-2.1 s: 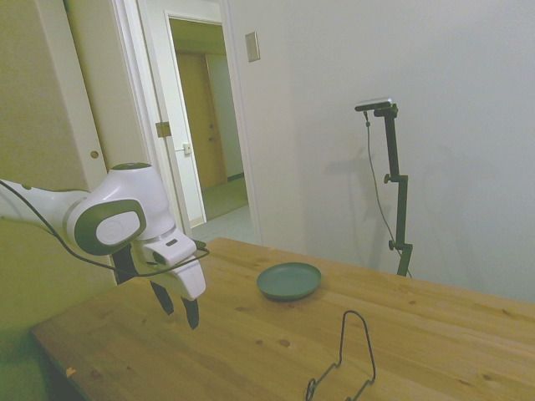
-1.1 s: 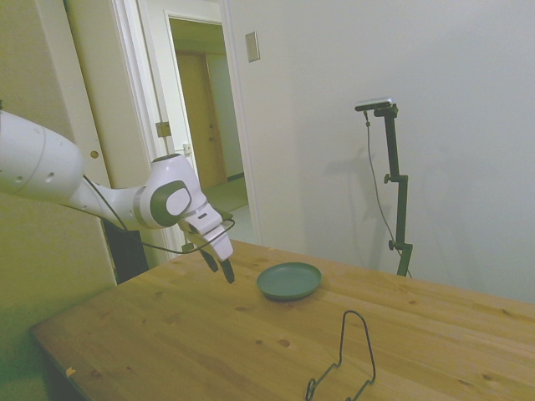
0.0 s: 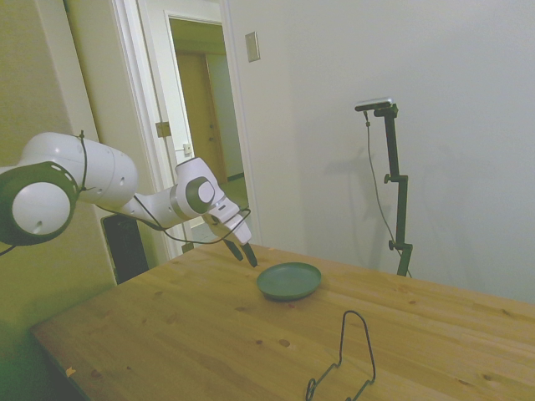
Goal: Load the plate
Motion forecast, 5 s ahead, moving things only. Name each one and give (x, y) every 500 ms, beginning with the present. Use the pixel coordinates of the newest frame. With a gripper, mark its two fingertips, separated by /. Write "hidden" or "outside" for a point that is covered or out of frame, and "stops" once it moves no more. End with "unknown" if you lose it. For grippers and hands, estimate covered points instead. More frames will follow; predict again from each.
green plate: (289, 281) (289, 281) (289, 281) (289, 282) (289, 287) (283, 282) (270, 264) (258, 245) (252, 236) (263, 221) (282, 220)
gripper: (253, 262)/(241, 257) (266, 267)/(254, 265) (270, 274)/(258, 272) (270, 274)/(261, 273) (269, 275)/(265, 274) (268, 275)/(268, 275) (259, 261)/(259, 261) (245, 226)/(245, 226) (242, 208)/(242, 208) (251, 189)/(251, 189) (264, 187)/(264, 187)

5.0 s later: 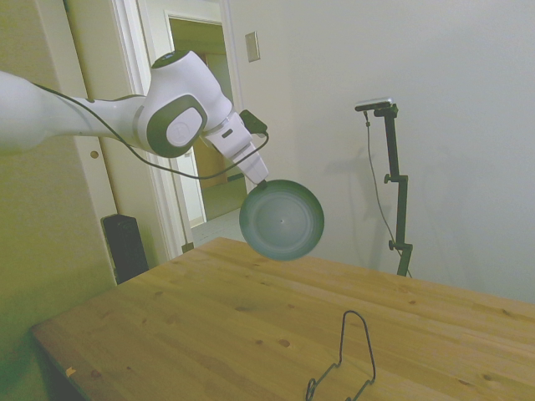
green plate: (282, 220) (308, 230) (332, 254) (333, 265) (329, 275) (338, 288) (351, 298) (349, 304) (362, 312) (365, 322) (351, 323)
gripper: (264, 187)/(264, 187) (285, 190)/(285, 190) (295, 219)/(295, 219) (303, 223)/(303, 223) (291, 236)/(291, 236) (298, 248)/(298, 248) (312, 259)/(312, 259) (306, 262)/(306, 262) (316, 270)/(316, 270) (322, 280)/(322, 280) (307, 280)/(307, 280)

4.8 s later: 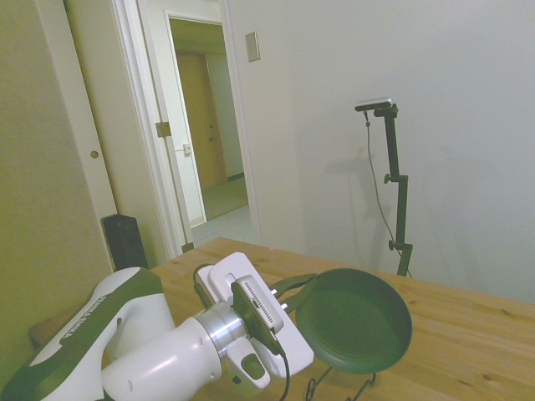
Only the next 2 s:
green plate: (353, 321) (349, 327) (345, 338) (344, 344) (344, 344)
gripper: (311, 280)/(311, 280) (308, 288)/(308, 288) (312, 290)/(312, 290) (320, 298)/(309, 283) (314, 275)/(293, 245)

